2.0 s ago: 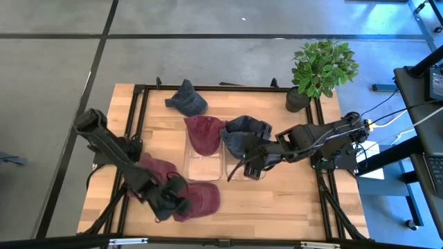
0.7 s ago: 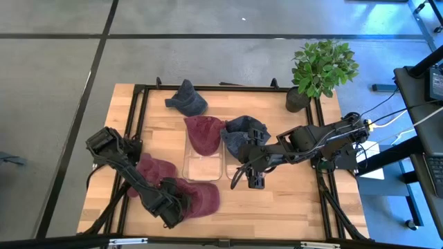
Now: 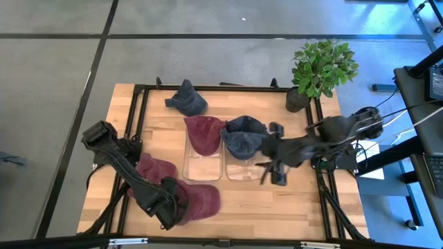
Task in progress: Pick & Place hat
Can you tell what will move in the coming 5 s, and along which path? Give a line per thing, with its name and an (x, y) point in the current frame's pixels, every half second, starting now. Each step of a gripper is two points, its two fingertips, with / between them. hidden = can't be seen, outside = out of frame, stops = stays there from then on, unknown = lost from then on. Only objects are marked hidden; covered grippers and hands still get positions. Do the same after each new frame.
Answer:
maroon baseball cap: (192, 201) (172, 197) (217, 180) (207, 150) (206, 152) (204, 147) (202, 143) stops
robot's left gripper: (174, 200)/(175, 200) (180, 203)/(181, 205) (201, 176)/(201, 178) (200, 150)/(200, 153) (199, 144)/(198, 146) (197, 135)/(197, 137) (199, 125)/(200, 127) (201, 122)/(202, 127) (194, 116)/(197, 124) (167, 140)/(173, 146) (149, 164)/(157, 167)
robot's right gripper: (254, 164)/(255, 151) (273, 147)/(275, 134) (276, 144)/(279, 131) (276, 143)/(279, 131) (274, 141)/(279, 129) (271, 143)/(276, 132) stops

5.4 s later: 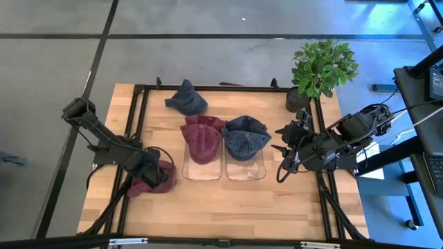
maroon baseball cap: (153, 175) (153, 176) (153, 176) (152, 176) (159, 179) (185, 178) (210, 177) (220, 165) (219, 145) (219, 137) (219, 138)
robot's left gripper: (152, 173)/(160, 175) (152, 176)/(160, 178) (150, 175)/(158, 177) (153, 176)/(155, 176) (157, 185)/(157, 185) (168, 201)/(168, 201) (199, 193)/(199, 193) (216, 161)/(216, 161) (215, 145)/(215, 145) (214, 147)/(214, 147) (215, 152)/(215, 152)
robot's right gripper: (272, 145)/(275, 133) (271, 145)/(275, 133) (271, 145)/(275, 133) (271, 145)/(275, 133) (271, 145)/(275, 133) (271, 145)/(274, 133) (266, 150)/(270, 139) (260, 146)/(266, 136) (243, 162)/(247, 150) (238, 162)/(240, 155) (242, 160)/(242, 160)

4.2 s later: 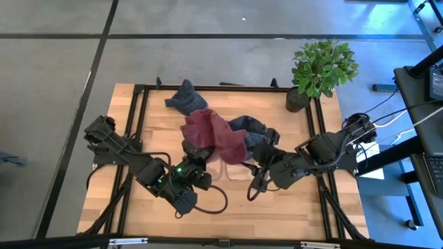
maroon baseball cap: (219, 137) (219, 137) (219, 138) (231, 152) (237, 162) (232, 165) (229, 164) (222, 164) (215, 163) (213, 144) (209, 146)
robot's left gripper: (214, 146)/(214, 146) (214, 147)/(214, 147) (213, 169)/(213, 170) (207, 170)/(206, 174) (208, 163)/(207, 174) (210, 160)/(210, 171) (210, 160)/(211, 169) (212, 164)/(211, 167) (213, 153)/(213, 156) (203, 139)/(204, 141) (198, 147)/(198, 149)
robot's right gripper: (241, 162)/(245, 150) (239, 160)/(240, 158) (250, 161)/(250, 161) (268, 174)/(268, 174) (269, 179)/(269, 178) (262, 182)/(262, 182) (260, 180)/(260, 180) (259, 180)/(259, 179) (264, 172)/(265, 164) (269, 164)/(270, 155) (268, 162)/(269, 153)

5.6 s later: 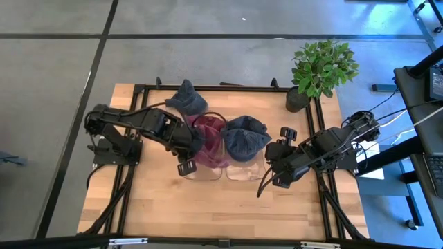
robot's left gripper: (192, 155)/(193, 156) (188, 155)/(188, 157) (193, 155)/(193, 157) (195, 145)/(196, 146) (198, 144)/(198, 146) (196, 139)/(197, 146) (187, 112)/(190, 119) (180, 95)/(185, 100) (172, 93)/(178, 97) (172, 100)/(178, 106) (173, 103)/(176, 105)
robot's right gripper: (268, 162)/(269, 153) (268, 162)/(269, 153) (267, 161)/(269, 152) (267, 161)/(269, 152) (267, 161)/(269, 152) (268, 161)/(269, 152) (267, 161)/(269, 152) (256, 152)/(259, 143) (251, 140)/(254, 132) (250, 135)/(254, 127) (250, 135)/(254, 127)

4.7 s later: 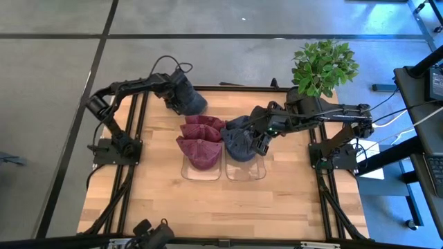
blue denim baseball cap: (187, 100) (188, 100) (183, 100) (194, 109) (205, 118) (220, 133) (233, 154) (231, 155) (235, 150) (239, 144) (243, 139)
robot's left gripper: (173, 101)/(178, 107) (174, 104)/(175, 104) (170, 104)/(170, 104) (166, 87)/(166, 87) (174, 82)/(174, 82) (205, 119)/(205, 119) (216, 143)/(216, 143) (212, 146)/(212, 146) (212, 146)/(212, 146) (207, 144)/(209, 148) (185, 129)/(187, 136)
robot's right gripper: (250, 135)/(254, 127) (250, 135)/(254, 127) (250, 135)/(254, 127) (250, 135)/(254, 127) (245, 134)/(247, 126) (249, 120)/(250, 111) (244, 135)/(246, 119) (236, 151)/(235, 139) (236, 144)/(236, 143) (237, 144)/(237, 143) (247, 146)/(247, 145)

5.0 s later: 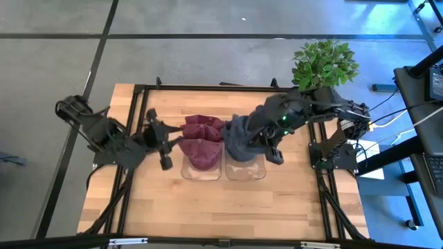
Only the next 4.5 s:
blue denim baseball cap: (243, 139) (244, 148) (244, 153) (244, 155) stops
robot's left gripper: (185, 129)/(187, 136) (185, 122)/(188, 128) (192, 126)/(195, 132) (193, 127)/(196, 133) (193, 127)/(196, 133) (193, 127)/(195, 133) (193, 130)/(195, 136) (188, 133)/(188, 139) (180, 135)/(180, 141) (175, 130)/(175, 135)
robot's right gripper: (247, 146)/(247, 145) (248, 157)/(247, 156) (245, 159)/(245, 158) (243, 157)/(243, 155) (242, 150)/(242, 147) (242, 152)/(242, 147) (247, 152)/(248, 144) (276, 159)/(274, 151) (280, 165)/(277, 158) (285, 159)/(282, 152)

